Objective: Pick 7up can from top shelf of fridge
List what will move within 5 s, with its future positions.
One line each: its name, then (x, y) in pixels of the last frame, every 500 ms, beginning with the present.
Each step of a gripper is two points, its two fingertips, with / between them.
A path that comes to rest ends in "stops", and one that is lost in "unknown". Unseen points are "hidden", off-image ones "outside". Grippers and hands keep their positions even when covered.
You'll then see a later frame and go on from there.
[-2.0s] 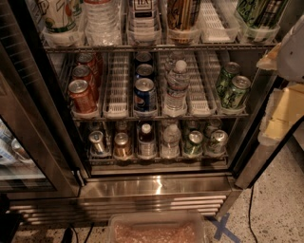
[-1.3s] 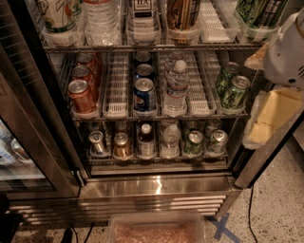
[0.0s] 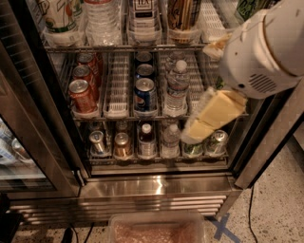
robot gripper with yellow fingers: (185, 140)/(204, 50) (152, 119)/(179, 31) (140, 112)/(170, 24) (116, 105)/(154, 18) (71, 92)/(118, 6) (62, 91)/(111, 4) (30, 94)/(88, 10) (19, 95)/(81, 12) (9, 92)/(76, 9) (3, 100)/(80, 23) (21, 97)/(108, 36)

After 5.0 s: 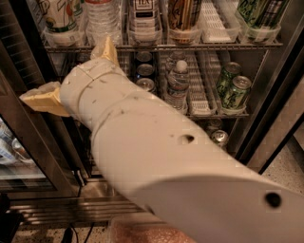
robot gripper with yellow fingers: (21, 97)/(108, 36) (20, 75)/(113, 24) (0, 51)/(97, 3) (0, 48)/(90, 1) (0, 38)/(80, 0) (5, 29)/(70, 0) (15, 25)/(67, 0) (22, 22)/(69, 1) (26, 21)/(70, 4) (27, 19)/(71, 3) (28, 18)/(72, 2)

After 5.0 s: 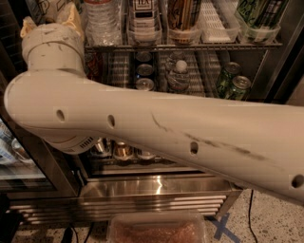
white 7up can: (57, 14) (57, 14) (57, 14) (57, 14) (57, 14) (57, 14) (57, 12) (59, 5) (71, 6) (89, 13) (106, 20)
robot gripper with yellow fingers: (28, 18)/(72, 2) (30, 15)/(74, 1) (32, 15)/(76, 0) (35, 10)/(77, 0) (36, 8)/(75, 0) (38, 6)/(73, 0) (38, 4)/(72, 0) (39, 1)/(73, 0) (50, 5)/(83, 3) (66, 12)/(98, 7) (82, 19)/(113, 10)

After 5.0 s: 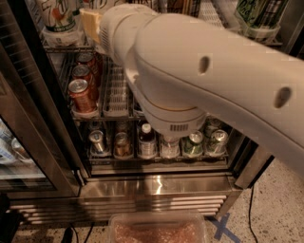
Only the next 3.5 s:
white 7up can: (106, 20) (93, 21) (94, 23) (124, 47) (143, 79) (137, 85) (131, 88) (127, 94)
robot gripper with yellow fingers: (82, 19)/(113, 10) (68, 20)/(99, 11) (67, 21)/(100, 12) (100, 47)/(130, 37) (121, 78)/(148, 67) (115, 87)/(142, 74) (109, 91)/(136, 77) (105, 96)/(132, 82)

